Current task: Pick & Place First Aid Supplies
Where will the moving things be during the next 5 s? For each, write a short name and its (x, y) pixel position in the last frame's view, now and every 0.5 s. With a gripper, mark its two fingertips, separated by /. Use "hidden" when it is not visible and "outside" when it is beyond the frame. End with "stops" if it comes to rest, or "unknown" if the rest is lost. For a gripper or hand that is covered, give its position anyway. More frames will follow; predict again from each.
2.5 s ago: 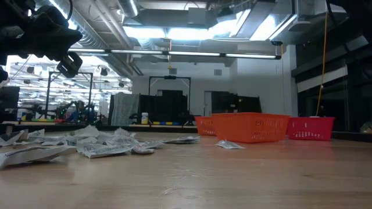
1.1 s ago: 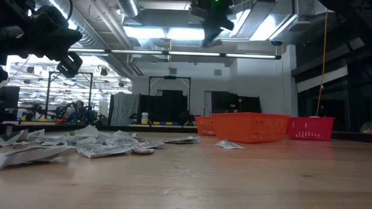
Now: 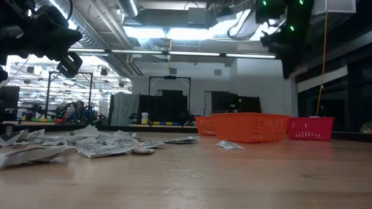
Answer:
small white and orange packet: (298, 72) (308, 115) hidden hidden hidden hidden hidden hidden hidden hidden hidden
small white printed packet: (229, 145) (229, 145) (229, 145) (229, 145) (229, 145) (229, 145) (229, 145) (222, 145) (215, 144) (213, 143) (212, 140)
flat white printed packet: (178, 141) (178, 141) (178, 141) (178, 141) (178, 141) (178, 141) (178, 141) (178, 141) (181, 134) (187, 123) (176, 139)
small white and orange packet: (189, 139) (189, 139) (189, 139) (189, 139) (189, 139) (189, 139) (189, 139) (189, 139) (190, 136) (191, 131) (185, 140)
robot's right gripper: (286, 84)/(286, 84) (296, 102)/(298, 101) (272, 101)/(276, 100) (231, 58)/(227, 64) (225, 52)/(214, 54) (224, 69)/(209, 75) (230, 125)/(213, 128) (221, 148)/(207, 145) (207, 137)/(197, 134) (209, 148)/(198, 144) (209, 151)/(203, 148)

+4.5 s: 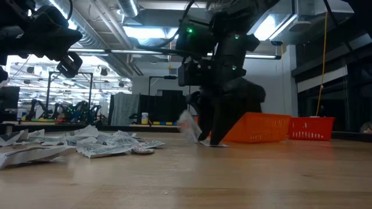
small white printed packet: (213, 143) (212, 140) (212, 134) (204, 99) (215, 83) (241, 83) (280, 97) (302, 107) (304, 122) hidden hidden
flat white printed packet: (187, 123) (176, 139) stops
small white and orange packet: (191, 131) (185, 140) stops
robot's right gripper: (209, 148)/(198, 144) (209, 151)/(203, 148) (205, 134)/(202, 133) (196, 96)/(194, 98) (209, 76)/(209, 78) (240, 85)/(240, 86) (279, 99)/(279, 99) (298, 108)/(298, 109) (296, 108)/(299, 109) (292, 107)/(296, 108) (264, 87)/(266, 89)

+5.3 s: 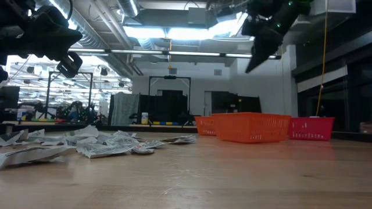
flat white printed packet: (176, 139) (176, 139) (176, 139) (176, 139) (175, 138) (173, 137) (173, 128) (165, 107) (173, 130) (175, 138) (174, 138)
small white and orange packet: (185, 140) (185, 140) (185, 140) (185, 140) (184, 140) (182, 140) (184, 131) (176, 109) (183, 132) (186, 140) (187, 140)
robot's right gripper: (245, 71)/(244, 73) (221, 69)/(215, 71) (207, 98)/(200, 98) (174, 103)/(175, 107) (176, 141)/(178, 139) (176, 141)/(177, 140) (179, 133)/(179, 133) (169, 100)/(169, 100) (179, 138)/(179, 138) (179, 139)/(177, 139) (175, 136)/(173, 137)

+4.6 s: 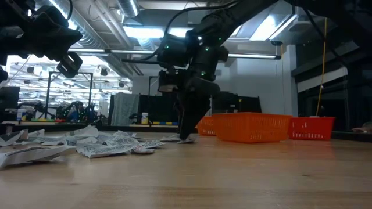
flat white printed packet: (174, 138) (174, 138) (178, 137) (176, 134) (163, 108) (163, 76) (192, 69) (230, 76) (269, 82) hidden hidden
robot's right gripper: (179, 138)/(177, 139) (171, 135)/(169, 135) (171, 138)/(170, 138) (170, 137)/(170, 137) (160, 112)/(160, 112) (164, 72)/(164, 72) (190, 76)/(191, 77) (220, 80)/(220, 80) (269, 88)/(269, 88) (299, 98)/(300, 98) (302, 103)/(306, 103)

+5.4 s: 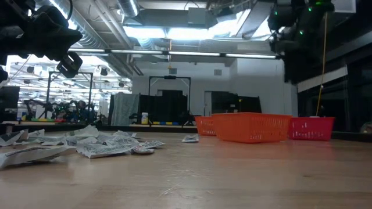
small white and orange packet: (190, 139) (190, 139) (190, 139) (190, 139) (190, 139) (190, 139) (190, 139) (189, 139) (188, 140) (178, 105) (185, 74)
robot's right gripper: (283, 84)/(290, 86) (237, 55)/(243, 60) (199, 47)/(202, 54) (191, 67)/(189, 71) (190, 95)/(184, 96) (192, 126)/(185, 125) (186, 134)/(181, 132) (185, 143)/(181, 140) (183, 139)/(183, 139) (167, 98)/(167, 98) (183, 72)/(183, 72)

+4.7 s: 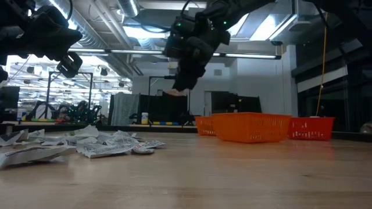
small white and orange packet: (175, 92) (189, 65) (217, 65) (250, 75) (290, 89) (307, 98) (308, 102) hidden hidden hidden hidden
robot's right gripper: (173, 93)/(173, 93) (191, 68)/(191, 68) (217, 65)/(217, 66) (252, 80)/(252, 80) (290, 95)/(290, 95) (304, 102)/(304, 102) (307, 103)/(307, 103) (305, 103)/(309, 103) (305, 103)/(310, 104) (305, 103)/(311, 103) (289, 85)/(295, 84)

